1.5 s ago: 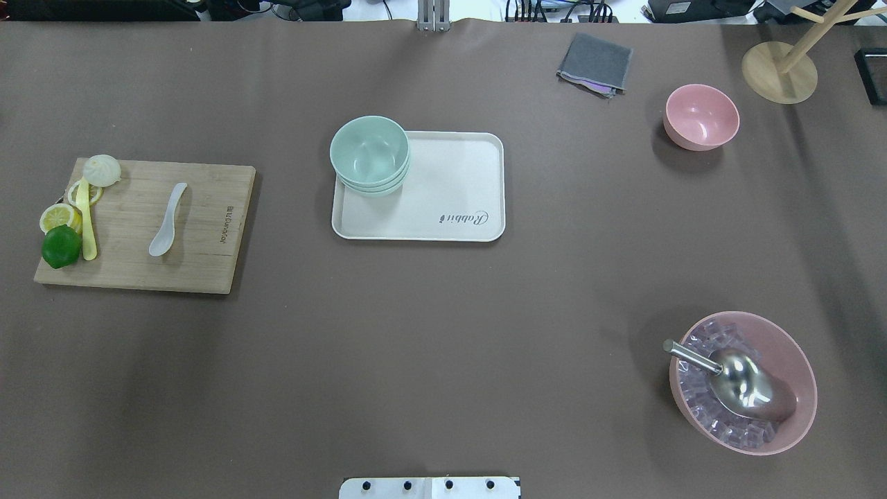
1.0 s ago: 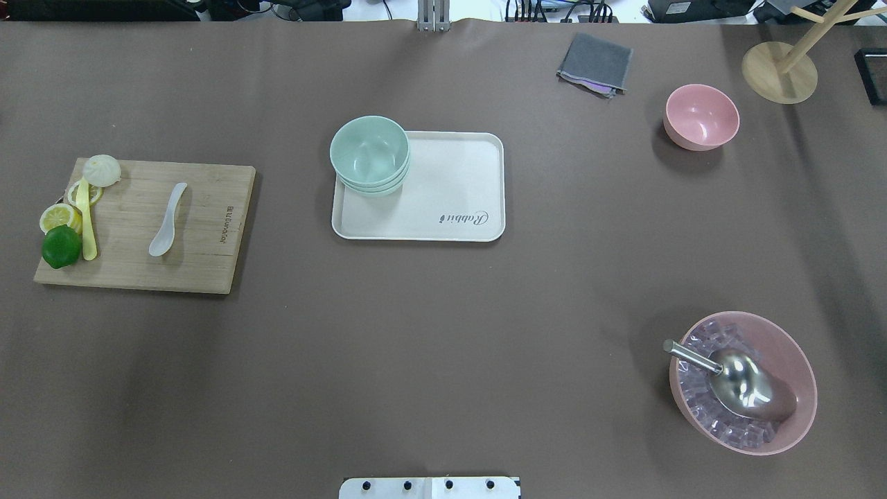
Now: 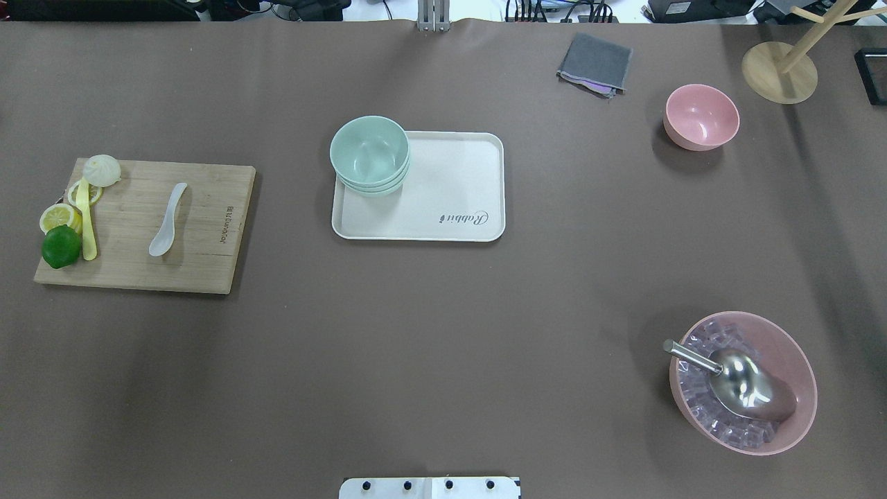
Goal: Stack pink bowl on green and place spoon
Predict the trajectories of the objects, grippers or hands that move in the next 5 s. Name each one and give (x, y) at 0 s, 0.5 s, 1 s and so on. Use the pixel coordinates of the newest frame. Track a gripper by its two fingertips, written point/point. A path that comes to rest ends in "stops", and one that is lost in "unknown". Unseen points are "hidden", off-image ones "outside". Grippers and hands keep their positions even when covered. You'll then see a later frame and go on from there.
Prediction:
robot's right gripper: outside outside outside outside outside outside outside (882, 140)/outside (819, 111)/(868, 116) (756, 117)/(801, 122) (722, 118)/(768, 123)

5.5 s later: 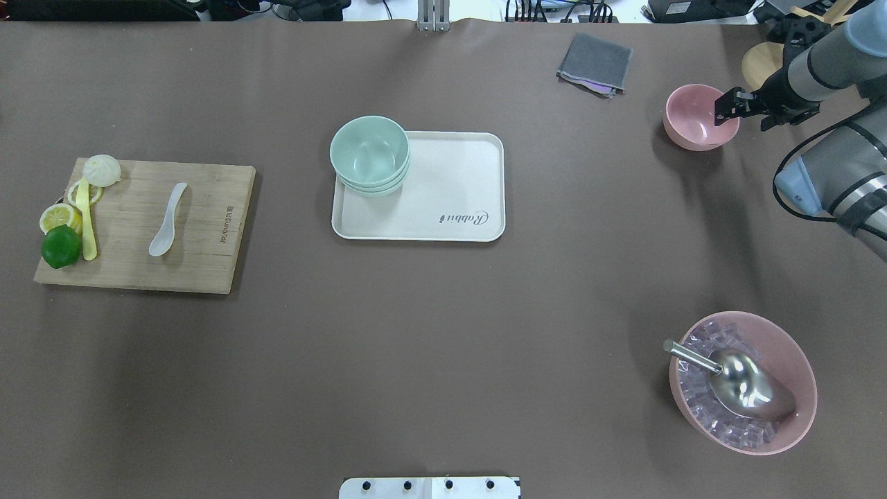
small pink bowl: (701, 118) (703, 124) (696, 122) (662, 91) (641, 81) (630, 77) (623, 72) stops
robot's left gripper: outside outside outside outside outside (52, 167)/(108, 171) (135, 196)/(186, 199) (150, 202)/(195, 206) (154, 204)/(193, 208) (157, 206)/(189, 208) (164, 207)/(183, 209)
robot's right gripper: (714, 122)/(760, 127) (725, 131)/(745, 134) (727, 127)/(729, 127) (694, 102)/(697, 103) (673, 94)/(676, 95) (662, 91)/(665, 92) (656, 87)/(658, 88) stops

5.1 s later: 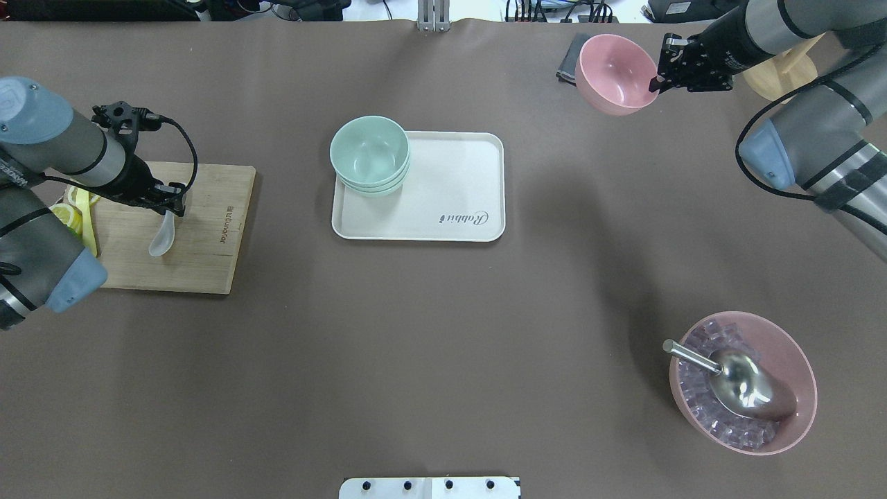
small pink bowl: (617, 73) (581, 68) (539, 66) (445, 97) (388, 118) (377, 128) (372, 126) (367, 127) (369, 147) stops
white soup spoon: (168, 223) (149, 196) (131, 170) (122, 155) (122, 153) (122, 153) (122, 154) (122, 154) (122, 154) (147, 145) (251, 115)
robot's left gripper: (164, 208)/(183, 209) (169, 204)/(178, 204) (133, 156)/(141, 155) (124, 140)/(133, 139) (123, 138)/(132, 137) (124, 138)/(132, 137) (123, 139)/(132, 138) (123, 139)/(131, 138) (123, 140)/(131, 139) (135, 133)/(144, 132) (249, 102)/(258, 101)
robot's right gripper: (650, 88)/(652, 90) (636, 85)/(638, 86) (574, 85)/(576, 86) (472, 111)/(474, 113) (422, 133)/(424, 134) (416, 147)/(418, 148) (410, 143)/(413, 144) (405, 143)/(407, 144) (400, 143)/(411, 149) (395, 117)/(439, 140) (419, 101)/(466, 123)

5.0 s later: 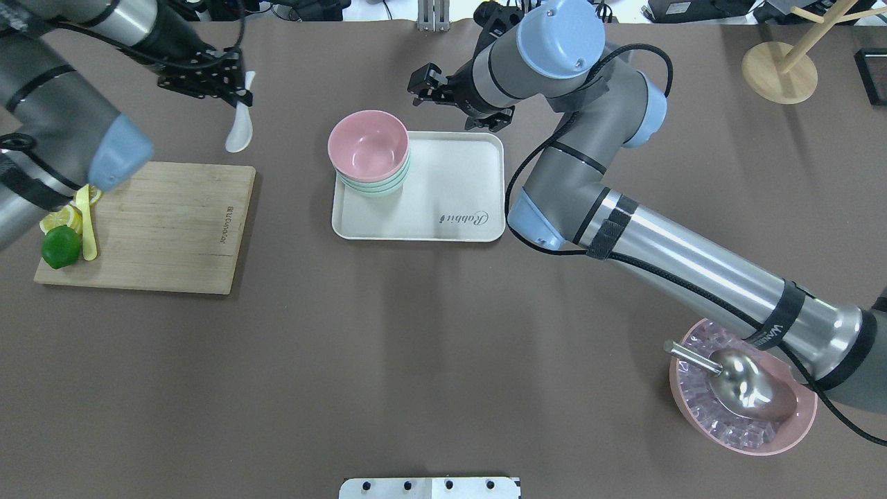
white soup spoon: (241, 116) (338, 105) (368, 119) (370, 133) stops
robot's left gripper: (235, 104)/(244, 102) (338, 90)/(346, 88) (366, 102)/(374, 100) (359, 111)/(372, 109) (282, 61)/(330, 47) (103, 22)/(153, 13) outside outside outside outside outside
robot's right gripper: (416, 102)/(463, 124) (437, 94)/(483, 116) (441, 93)/(487, 115) (449, 92)/(495, 115) (507, 76)/(551, 97) (666, 87)/(711, 96) (823, 153)/(873, 150) outside outside outside outside

